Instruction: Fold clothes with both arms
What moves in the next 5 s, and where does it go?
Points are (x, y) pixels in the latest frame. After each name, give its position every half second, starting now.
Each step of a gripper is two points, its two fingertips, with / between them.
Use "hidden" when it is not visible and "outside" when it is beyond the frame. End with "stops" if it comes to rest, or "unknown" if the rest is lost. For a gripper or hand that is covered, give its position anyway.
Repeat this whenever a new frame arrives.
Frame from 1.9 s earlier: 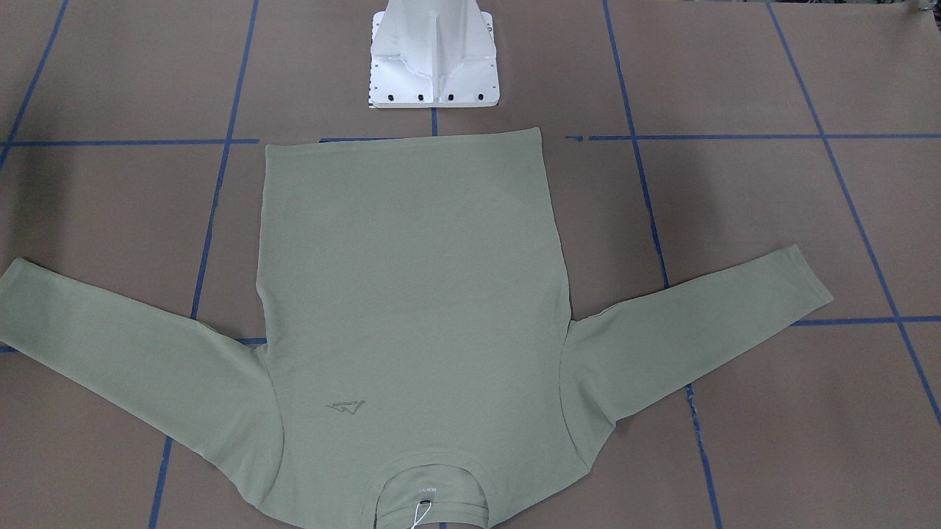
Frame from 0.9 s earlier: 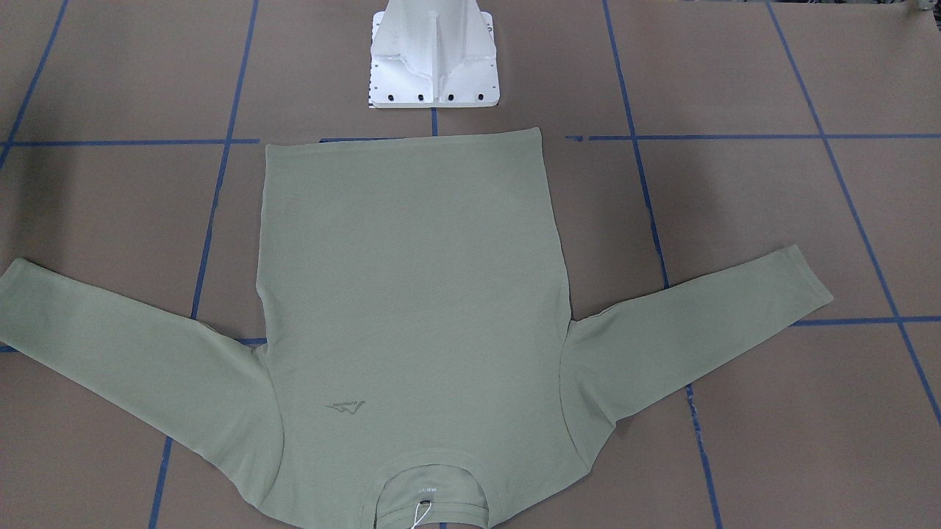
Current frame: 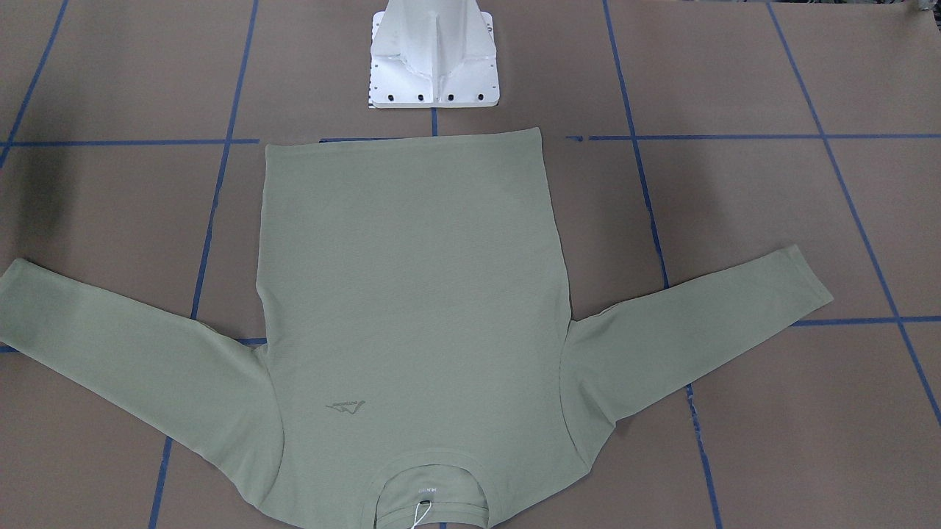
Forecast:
green long-sleeve shirt: (407, 339) (407, 339) (407, 339) (407, 339) (407, 339) (407, 339) (414, 340) (425, 340) (434, 339) (442, 337) (447, 336)
robot's left gripper: outside outside outside outside outside outside outside outside outside outside outside/(931, 209)
robot's right gripper: outside outside outside outside outside outside (34, 305)/(33, 305) (246, 310)/(244, 310) (473, 329)/(471, 329) (546, 333)/(543, 333) (577, 333)/(542, 331)

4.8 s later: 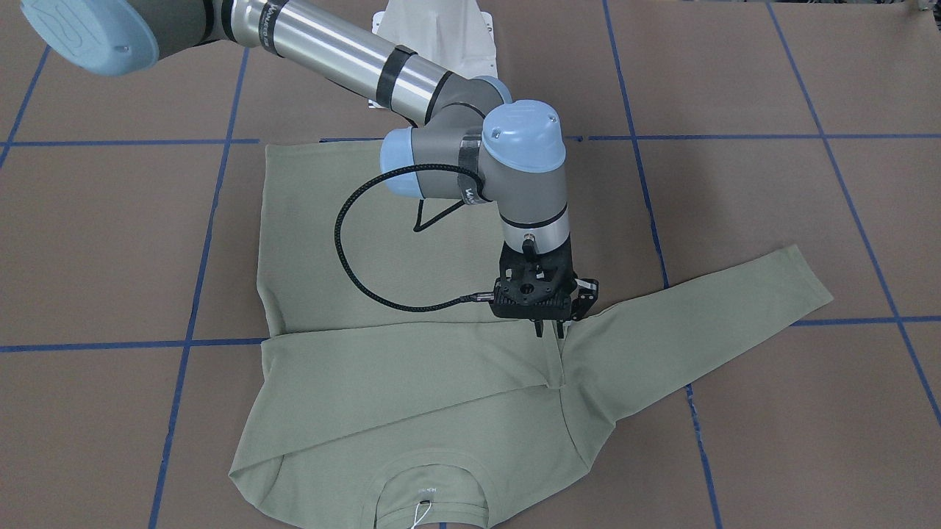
robot's left gripper: outside (931, 246)/(878, 231) (857, 292)/(810, 285) (857, 299)/(819, 295) (853, 299)/(820, 296) (844, 299)/(815, 297) (841, 299)/(812, 296) (835, 297)/(809, 295) (833, 296)/(809, 294) (829, 295)/(812, 293) (825, 295)/(815, 294)
robot's right gripper: (560, 335)/(545, 335) (598, 319)/(540, 316) (513, 320)/(455, 313) (354, 374)/(300, 360) (314, 380)/(260, 367) (303, 376)/(251, 364) (245, 369)/(192, 360) (200, 360)/(147, 354) (195, 356)/(141, 350) (185, 355)/(132, 348) (166, 353)/(114, 346)

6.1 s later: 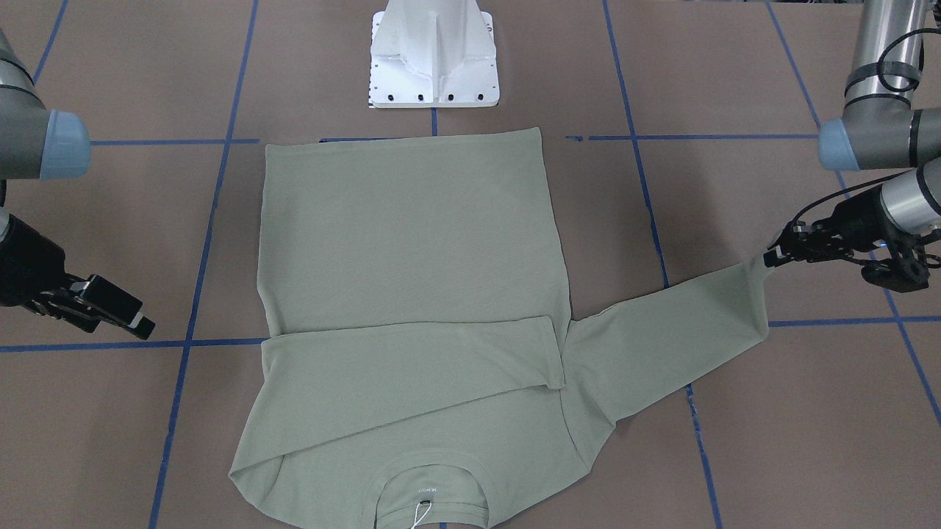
green long-sleeve shirt: (440, 338) (431, 337) (422, 337) (415, 336) stops
robot's left gripper: (765, 264)/(764, 264) (635, 264)/(634, 264) (434, 322)/(433, 322) (321, 341)/(320, 341) (297, 343)/(295, 343) (291, 339)/(260, 344) (346, 313)/(306, 316) (426, 259)/(391, 257) (450, 209)/(416, 200) stops
robot's right gripper: (148, 333)/(98, 328) (121, 307)/(72, 303) (94, 284)/(47, 281) (80, 260)/(34, 258) (79, 256)/(33, 254) (86, 256)/(40, 253) (122, 237)/(77, 235) (215, 206)/(174, 198) (282, 166)/(248, 155) (290, 150)/(260, 137) (287, 150)/(261, 138)

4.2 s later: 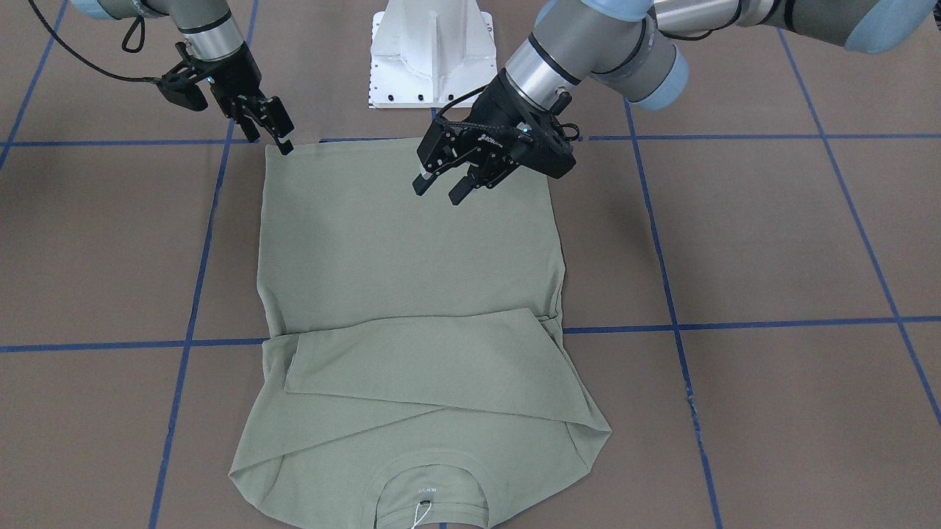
robot's left gripper: (450, 204)/(416, 194) (454, 204)/(421, 195) (455, 206)/(422, 196) (456, 206)/(423, 197) (461, 209)/(428, 200) (468, 210)/(435, 202) (499, 185)/(468, 182) (513, 146)/(485, 149) (519, 131)/(492, 138) (530, 128)/(505, 136) (537, 128)/(515, 136)
robot's right gripper: (288, 155)/(257, 143) (289, 150)/(260, 137) (286, 151)/(261, 139) (285, 155)/(260, 143) (282, 155)/(268, 148) (274, 152)/(273, 152) (280, 143)/(280, 143) stops

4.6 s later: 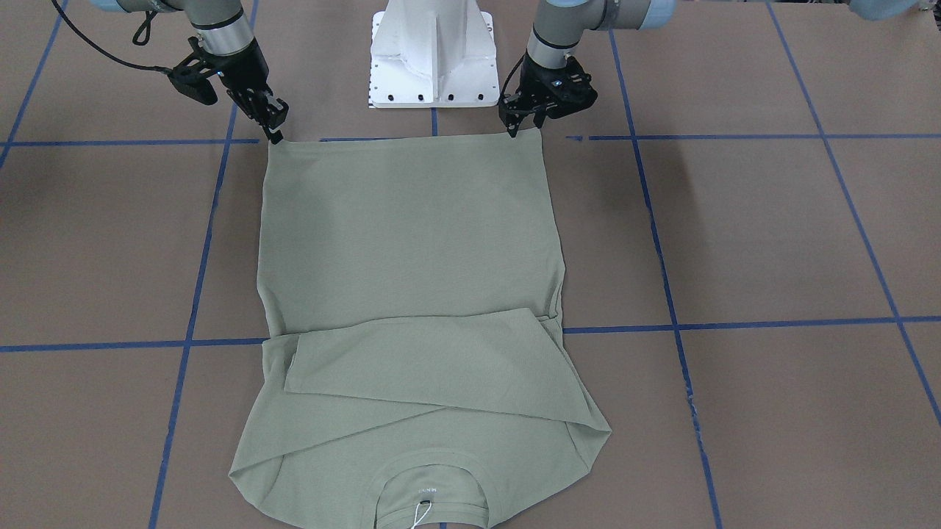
green long-sleeve shirt: (415, 336) (415, 336) (415, 336) (414, 331) (414, 316) (413, 301) (413, 304) (412, 322) (413, 338) (414, 353) (416, 367)
robot's left gripper: (534, 128)/(510, 137) (538, 128)/(515, 136) (542, 129)/(522, 137) (533, 131)/(528, 133) (528, 118)/(527, 118) (535, 86)/(535, 86) (538, 69)/(537, 69) (518, 129)/(518, 129) (559, 241)/(558, 241) (599, 315)/(598, 315) (597, 386)/(597, 386)
robot's right gripper: (278, 144)/(277, 144) (277, 145)/(276, 145) (277, 146)/(276, 145) (276, 146)/(275, 146) (275, 143)/(275, 142) (272, 101)/(271, 101) (271, 91)/(270, 91) (241, 137)/(241, 137) (218, 245)/(217, 245) (211, 335)/(209, 334) (229, 378)/(228, 378)

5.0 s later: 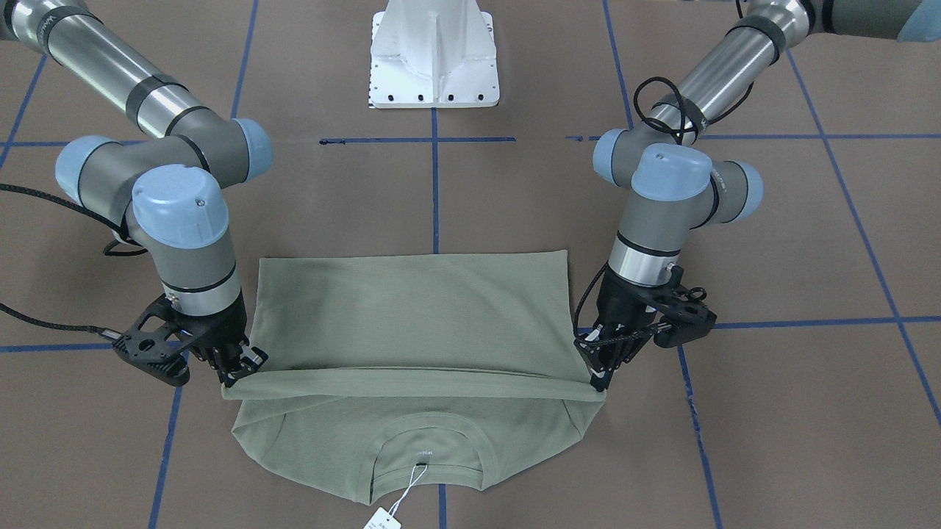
green long-sleeve shirt: (416, 369) (416, 369) (416, 369) (416, 369) (416, 369) (416, 369) (416, 369) (402, 352) (387, 333) (371, 312) (351, 251)
robot's left gripper: (598, 389)/(598, 389) (600, 404)/(600, 404) (599, 404)/(597, 405) (604, 396)/(585, 402) (600, 389)/(580, 395) (598, 385)/(578, 390) (598, 384)/(579, 390) (597, 384)/(578, 390) (579, 369)/(559, 373) (545, 318)/(526, 320) (531, 258)/(514, 259)
robot's right gripper: (231, 383)/(229, 382) (238, 411)/(236, 410) (249, 420)/(238, 414) (256, 386)/(227, 373) (272, 312)/(242, 297) (283, 291)/(254, 277) (280, 285)/(252, 271) (270, 274)/(260, 270) (269, 244)/(267, 243) (273, 162)/(272, 162) (300, 81)/(299, 81)

